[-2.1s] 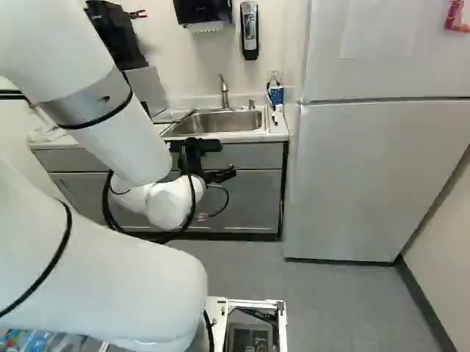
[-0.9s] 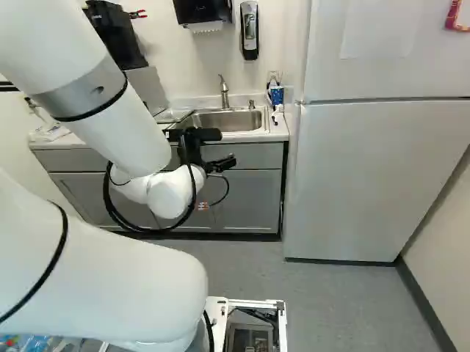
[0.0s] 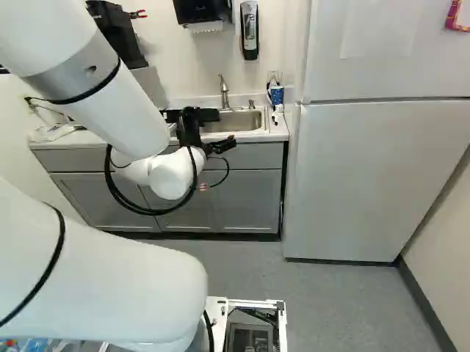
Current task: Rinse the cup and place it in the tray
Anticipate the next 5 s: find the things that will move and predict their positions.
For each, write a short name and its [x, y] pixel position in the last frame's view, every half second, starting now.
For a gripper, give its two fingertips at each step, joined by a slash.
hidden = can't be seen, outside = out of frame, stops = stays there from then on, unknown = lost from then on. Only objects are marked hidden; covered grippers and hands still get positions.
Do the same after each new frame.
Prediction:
black two-finger gripper: [192, 139]/[234, 138] [191, 128]/[234, 127] [190, 120]/[234, 119] [190, 113]/[234, 111] [189, 105]/[234, 103] [189, 97]/[234, 96] [188, 90]/[234, 89] [188, 82]/[234, 82] [188, 77]/[234, 76] [187, 71]/[234, 70] [187, 64]/[234, 64]

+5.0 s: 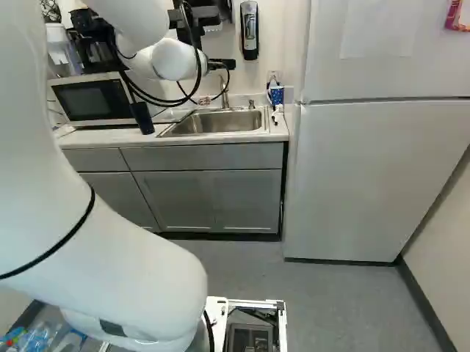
dark blue tumbler cup: [142, 118] [142, 118] [140, 119] [144, 119] [147, 119] [151, 120] [159, 120] [162, 121] [160, 124] [153, 126] [151, 126]
metal faucet handle: [222, 79] [222, 79] [221, 80] [228, 80] [235, 80] [243, 80] [255, 80] [263, 81] [265, 82] [260, 83] [260, 83]

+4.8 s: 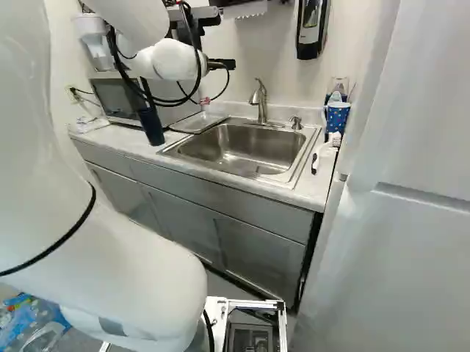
black two-finger gripper: [187, 64]/[234, 64] [197, 64]/[240, 65] [209, 71]/[249, 73] [218, 78]/[256, 81] [224, 79]/[260, 83] [226, 76]/[261, 79] [228, 73]/[263, 76] [227, 73]/[263, 76] [228, 77]/[265, 81] [230, 88]/[268, 90] [229, 101]/[269, 105]

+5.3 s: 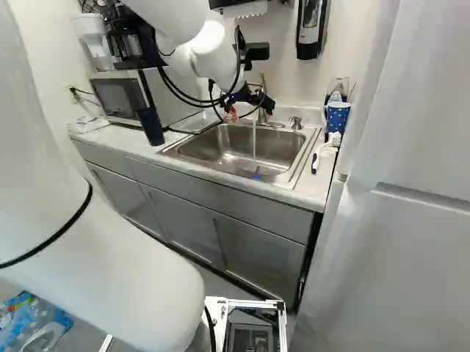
black two-finger gripper: [229, 109]/[269, 114] [226, 120]/[267, 127] [224, 127]/[265, 133] [211, 128]/[252, 132] [198, 129]/[240, 131] [186, 128]/[227, 128] [174, 128]/[215, 127] [163, 130]/[203, 127] [151, 130]/[191, 126] [141, 131]/[179, 125] [136, 135]/[172, 127]

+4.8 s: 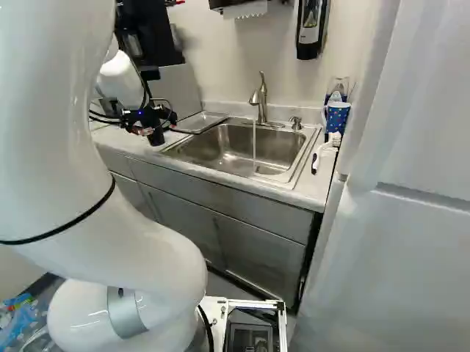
dark blue tumbler cup: [151, 126] [151, 126] [151, 126] [151, 126] [151, 126] [151, 126] [151, 126] [151, 126] [151, 126] [153, 124] [157, 118]
black two-finger gripper: [136, 133]/[173, 126] [137, 139]/[170, 128] [137, 136]/[171, 126] [137, 133]/[171, 124] [137, 129]/[170, 123] [137, 128]/[170, 123] [140, 129]/[171, 124] [141, 129]/[167, 124] [142, 129]/[163, 125] [145, 126]/[163, 122] [149, 121]/[167, 117]

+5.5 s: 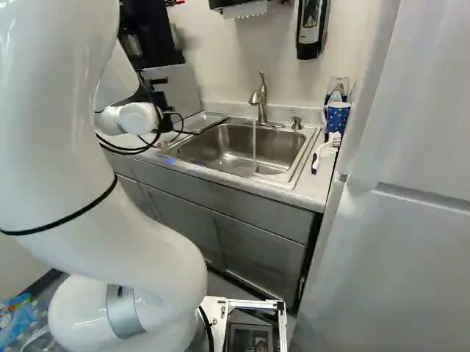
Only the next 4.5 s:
dark blue tumbler cup: [162, 112] [173, 111] [185, 110] [197, 109] [209, 116] [221, 122] [232, 126] [242, 130] [253, 131] [253, 131]
black two-finger gripper: [153, 115]/[171, 111] [164, 114]/[183, 111] [176, 113]/[194, 110] [188, 112]/[206, 109] [201, 118]/[219, 116] [211, 123]/[231, 121] [222, 127]/[241, 125] [233, 131]/[252, 130] [243, 133]/[262, 131] [243, 133]/[262, 131]

